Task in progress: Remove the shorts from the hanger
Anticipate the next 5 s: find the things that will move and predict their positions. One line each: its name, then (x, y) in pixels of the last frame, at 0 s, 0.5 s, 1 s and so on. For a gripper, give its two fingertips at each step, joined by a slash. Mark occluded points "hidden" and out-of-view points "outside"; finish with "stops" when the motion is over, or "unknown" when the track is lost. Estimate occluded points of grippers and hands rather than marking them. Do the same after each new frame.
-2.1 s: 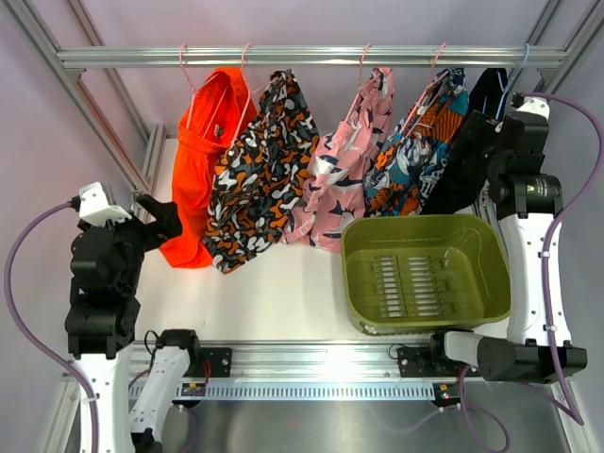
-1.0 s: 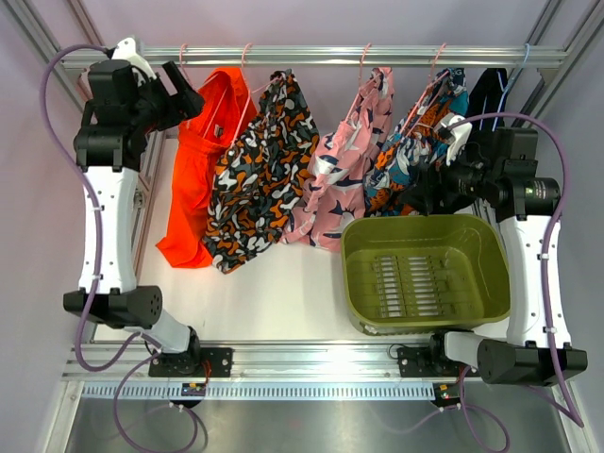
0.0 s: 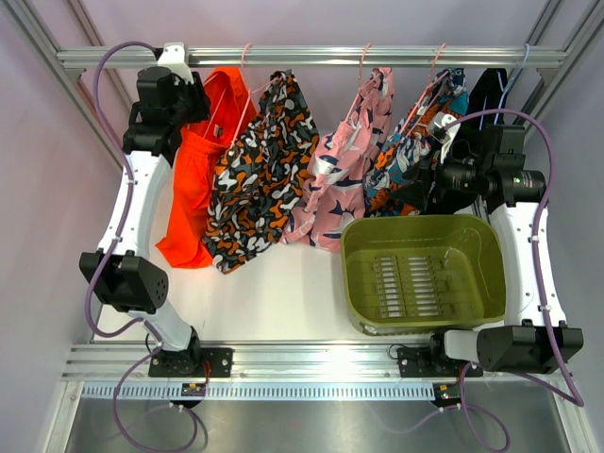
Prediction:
orange shorts: (203, 165) (205, 165) (200, 154) (195, 177) (181, 221) (173, 240) (192, 200) (223, 179) (241, 208) (241, 225) (241, 224)
pink wire hanger: (202, 109) (198, 108) (189, 93) (178, 123) (140, 179) (129, 198) (162, 166) (183, 141) (220, 168) (233, 189) (235, 194)
orange and black camouflage shorts: (261, 176) (261, 176) (261, 176) (261, 178) (260, 191) (260, 190) (262, 189) (264, 187) (265, 177) stops
robot's left gripper: (197, 101)/(208, 100) (199, 98)/(200, 98) (188, 87)/(189, 87) (181, 120)/(181, 120) (136, 178)/(137, 178) (134, 184)/(134, 184) (157, 155)/(158, 155) (178, 136)/(178, 137) (225, 165)/(226, 165) (241, 190)/(241, 190) (238, 198)/(238, 199)
robot's right gripper: (390, 194)/(402, 175) (390, 194)/(401, 176) (390, 194)/(401, 176) (389, 199)/(397, 180) (380, 215)/(384, 197) (358, 231)/(356, 210) (355, 228)/(354, 206) (340, 177)/(347, 156) (325, 195)/(333, 172) (275, 178)/(298, 159) (292, 152)/(292, 152)

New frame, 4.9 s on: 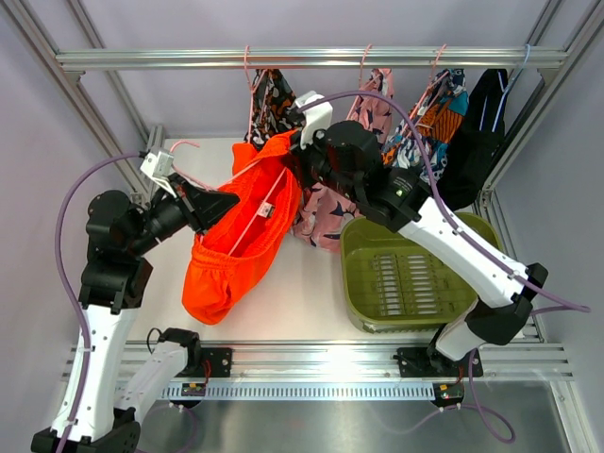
orange shorts: (239, 226) (249, 222) (256, 238) (263, 249) (278, 245) stops
pink wire hanger: (232, 193) (242, 194) (237, 187) (211, 173) (162, 181) (172, 185) (158, 140) (146, 107) (142, 96) (143, 99) (151, 105)
robot's left gripper: (238, 195)/(238, 196) (236, 208)/(237, 208) (237, 195)/(238, 195) (214, 162)/(214, 162) (159, 186)/(160, 186) (174, 178)/(175, 178) (159, 120)/(160, 120) (146, 88)/(147, 88) (142, 78)/(143, 78) (139, 86)/(139, 86) (149, 92)/(150, 91)
robot's right gripper: (286, 157)/(286, 157) (325, 124)/(325, 124) (300, 184)/(300, 184) (294, 199)/(294, 199) (305, 208)/(305, 208) (301, 219)/(310, 195) (322, 209)/(332, 184) (327, 212)/(337, 186) (330, 219)/(340, 192) stops

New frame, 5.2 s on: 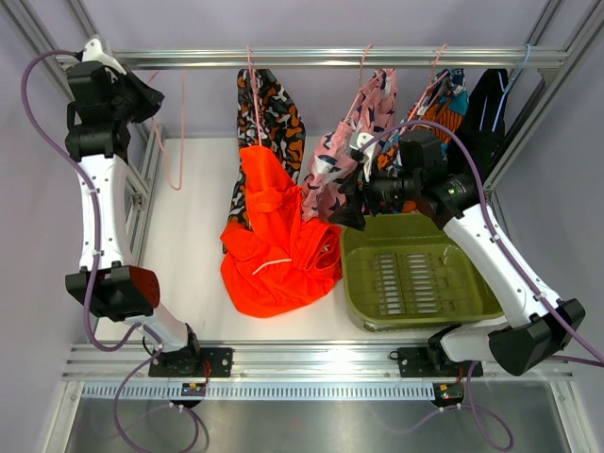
orange shorts: (277, 244) (277, 244) (277, 244) (277, 244) (277, 244) (277, 244) (277, 244) (276, 245) (266, 248) (314, 188) (401, 150)
pink wire hanger: (154, 108) (167, 110) (162, 113) stops
robot's left gripper: (160, 95)/(160, 95) (172, 104)/(173, 103) (171, 127)/(182, 122) (144, 127)/(179, 118) (160, 188)/(195, 185) (178, 225)/(207, 221) (183, 233)/(211, 227) (182, 235)/(210, 230) (179, 227)/(209, 225) (178, 215)/(209, 217) (185, 208)/(214, 210)
robot's right gripper: (329, 219)/(338, 191) (329, 219)/(338, 191) (329, 218)/(338, 191) (328, 224)/(335, 196) (316, 250)/(313, 217) (293, 235)/(290, 204) (299, 278)/(295, 248) (305, 264)/(305, 261) (284, 242)/(284, 241) (337, 129)/(338, 127) outside

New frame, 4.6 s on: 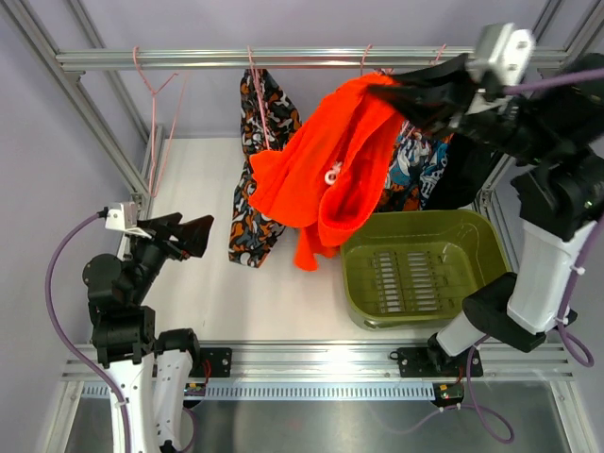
orange shorts: (332, 167) (426, 144) (476, 156) (436, 234) (420, 264) stops
orange and black camouflage shorts: (265, 172) (265, 175) (266, 176) (266, 176) (266, 176) (266, 176) (266, 176) (268, 175) (266, 172) (262, 179) (253, 223)
pink wire hanger: (261, 115) (257, 116) (255, 116) (255, 116) (255, 116) (255, 116) (255, 116) (256, 115) (248, 106) (242, 117) (241, 175)
robot's left gripper: (181, 213)/(210, 215) (186, 207)/(214, 210) (188, 205)/(215, 208) (188, 205)/(215, 208) (192, 199)/(217, 201) (229, 161)/(254, 157) (243, 129)/(267, 126) (254, 118)/(256, 118) (246, 106)/(247, 106) (240, 113)/(241, 113) (239, 173)/(240, 173)
robot's right gripper: (372, 81)/(372, 80) outside (574, 21)/(576, 20) (476, 146)/(478, 146) (385, 250)/(404, 221) (359, 223)/(372, 204) (359, 217)/(376, 194) (358, 222)/(373, 199) (358, 222)/(373, 199) (357, 228)/(367, 202) (300, 206)/(317, 185)

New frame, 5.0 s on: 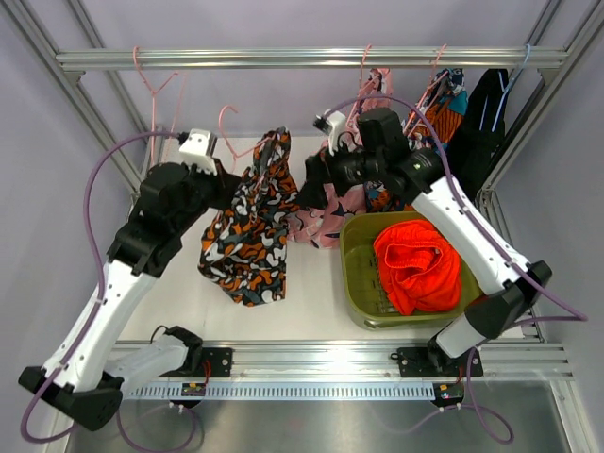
orange and black camouflage shorts: (252, 226) (247, 248) (246, 253) (245, 247) (248, 248) (245, 267) (244, 269) (253, 266) stops
pink wire hanger: (241, 179) (236, 203) (230, 210) (227, 215) (212, 217) (213, 179) (206, 183) (208, 169) (231, 198) (239, 214) (228, 216)
robot's left gripper: (239, 177)/(239, 177) (230, 205)/(230, 205) (225, 213)/(226, 213) (219, 224)/(220, 224) (208, 237)/(209, 237) (216, 195)/(216, 195) (210, 191)/(210, 191) (213, 178)/(214, 178) (231, 197)/(232, 198) (239, 223)/(240, 224) (224, 215)/(225, 215)
robot's right gripper: (296, 200)/(314, 182) (250, 179)/(276, 173) (255, 175)/(272, 170) (266, 159)/(266, 159) (273, 140)/(273, 140) (267, 228)/(267, 228) (285, 238)/(284, 214) (290, 242)/(277, 211) (295, 214)/(285, 179) (269, 183)/(261, 144) (277, 212)/(266, 182)

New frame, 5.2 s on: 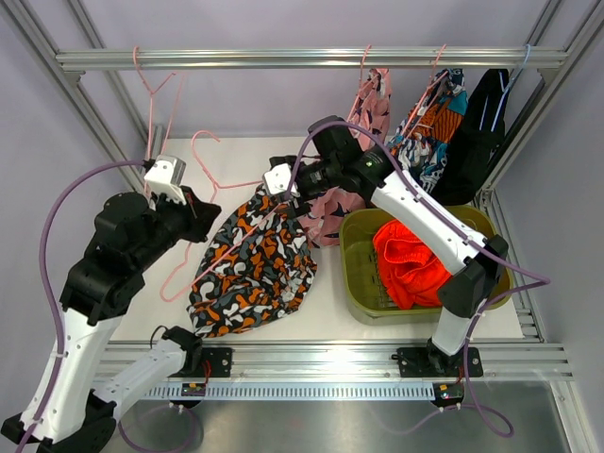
orange and black camouflage shorts: (253, 266) (253, 266) (253, 266) (253, 266) (253, 266) (253, 266) (253, 266) (251, 268) (247, 277) (277, 230) (330, 155)
pink wire hanger: (217, 213) (209, 193) (193, 151) (188, 122) (188, 119) (188, 119) (191, 119) stops
robot's left gripper: (218, 206)/(219, 206) (209, 190)/(210, 190) (184, 137)/(185, 137) (186, 111)/(186, 111) (185, 118)/(192, 118) (150, 133)/(192, 131) (138, 201)/(180, 198) (136, 222)/(178, 218) (139, 219)/(181, 216) (135, 210)/(178, 208) (150, 194)/(190, 194)
robot's right gripper: (275, 211)/(265, 181) (271, 140)/(279, 98) (297, 182)/(303, 147) (308, 189)/(314, 155) (311, 204)/(313, 170) (301, 274)/(286, 243) (277, 278)/(266, 249) (276, 260)/(272, 246) (261, 259)/(261, 259) (269, 186)/(269, 186) (380, 33)/(380, 33)

